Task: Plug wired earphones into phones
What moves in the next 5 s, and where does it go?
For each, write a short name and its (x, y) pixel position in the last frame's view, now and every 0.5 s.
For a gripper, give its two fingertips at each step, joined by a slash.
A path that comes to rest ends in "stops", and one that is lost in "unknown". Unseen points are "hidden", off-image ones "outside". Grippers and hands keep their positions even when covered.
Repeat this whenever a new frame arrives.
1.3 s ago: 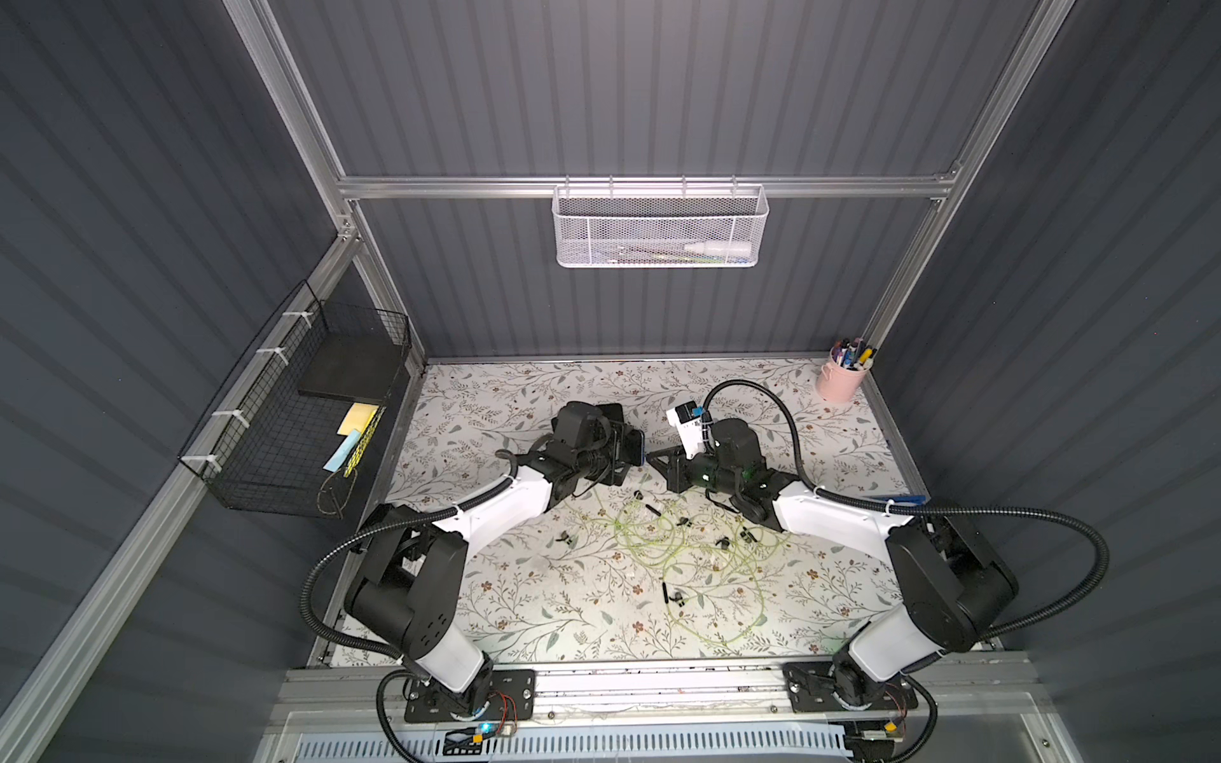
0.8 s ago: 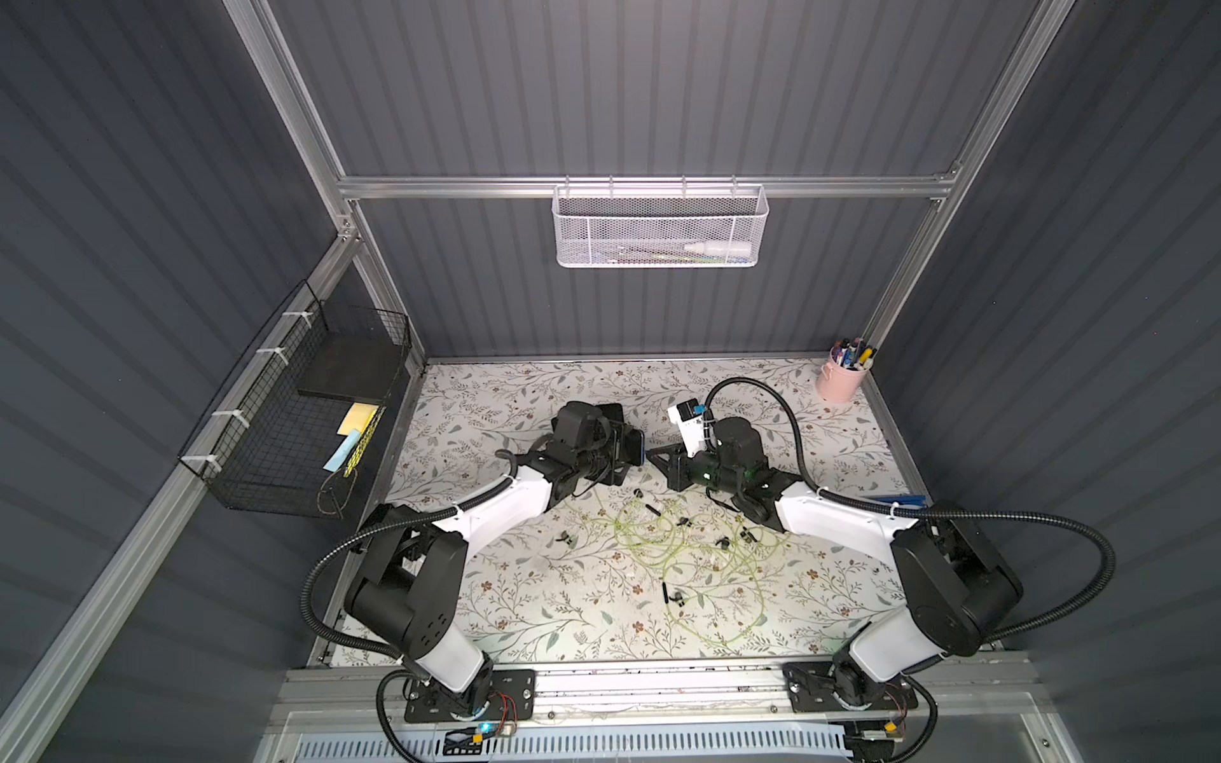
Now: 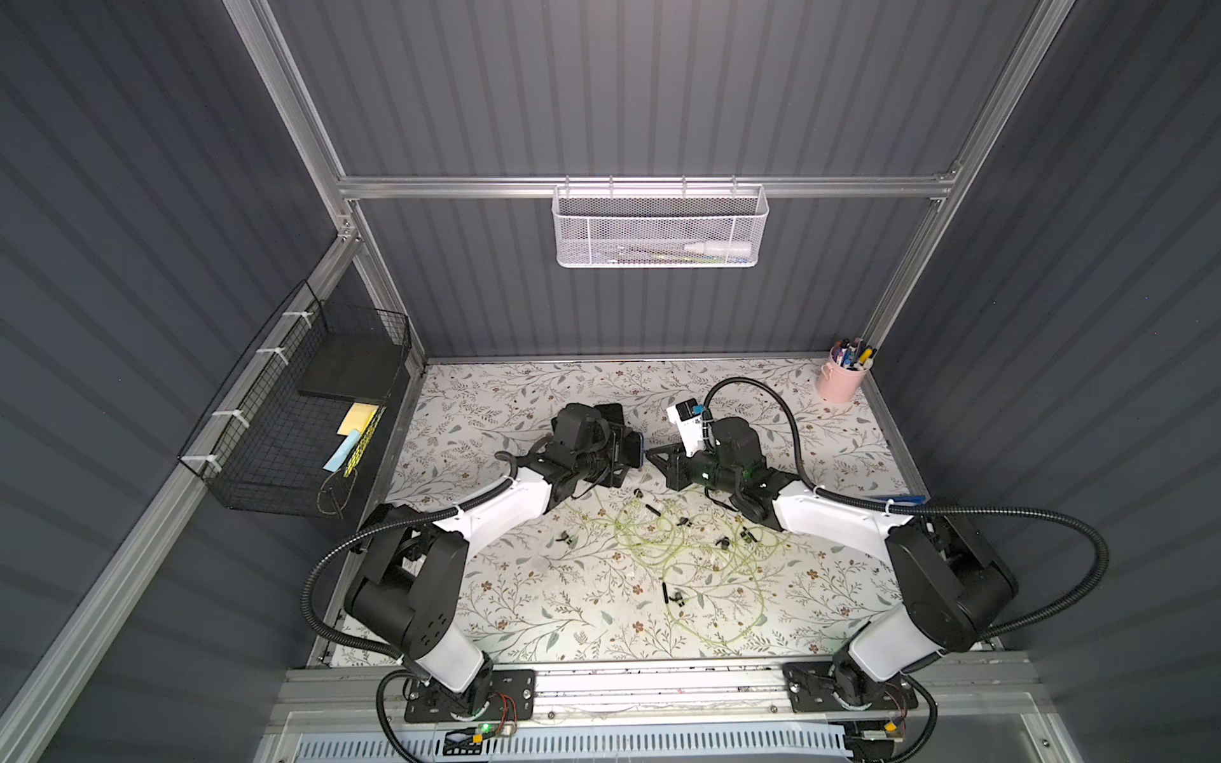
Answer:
black smartphone: (633, 448) (632, 448) (632, 448) (632, 449) (633, 450) (633, 450) (633, 450) (632, 452) (635, 450) (660, 435) (672, 435)
robot's left gripper: (629, 465)/(632, 431) (629, 464)/(631, 430) (630, 465)/(632, 432) (630, 465)/(632, 431) (630, 465)/(632, 431) (630, 465)/(632, 432) (631, 466)/(633, 433) (629, 468)/(632, 434) (623, 463)/(636, 433) (647, 437)/(676, 427) (652, 444)/(685, 444)
robot's right gripper: (648, 453)/(650, 452) (647, 450)/(648, 449) (646, 451)/(648, 450) (647, 454)/(649, 453) (649, 452)/(650, 452) (649, 454)/(650, 453) (649, 454)/(650, 453) (644, 454)/(646, 453) (670, 449)/(695, 443) (697, 466)/(724, 465) (718, 473)/(756, 471)

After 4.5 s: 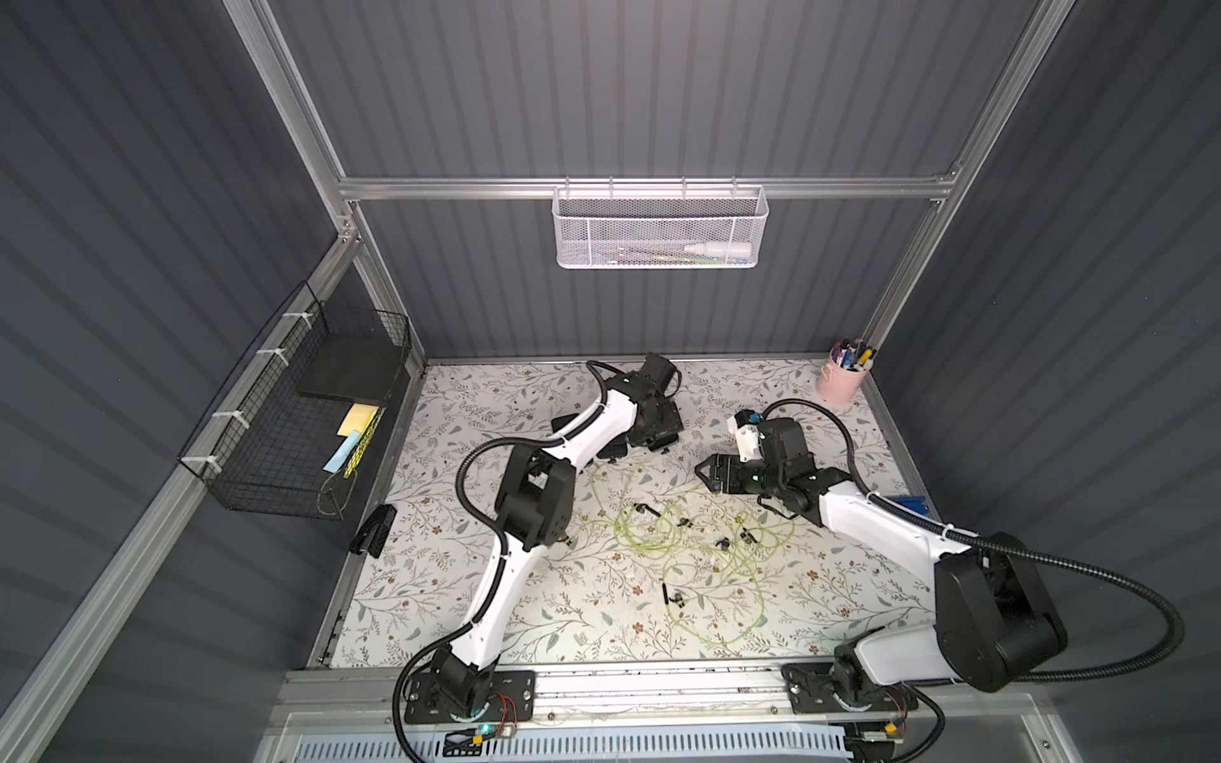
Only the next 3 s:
robot's left gripper: (647, 437)/(676, 427) (652, 444)/(685, 444) (633, 405)/(675, 412) (486, 449)/(533, 448) (458, 470)/(503, 462) stops
robot's right gripper: (697, 466)/(724, 465) (718, 473)/(756, 471) (753, 456)/(797, 457) (758, 454)/(803, 452) (773, 469)/(819, 467) (794, 450)/(840, 456) (795, 448)/(841, 454)

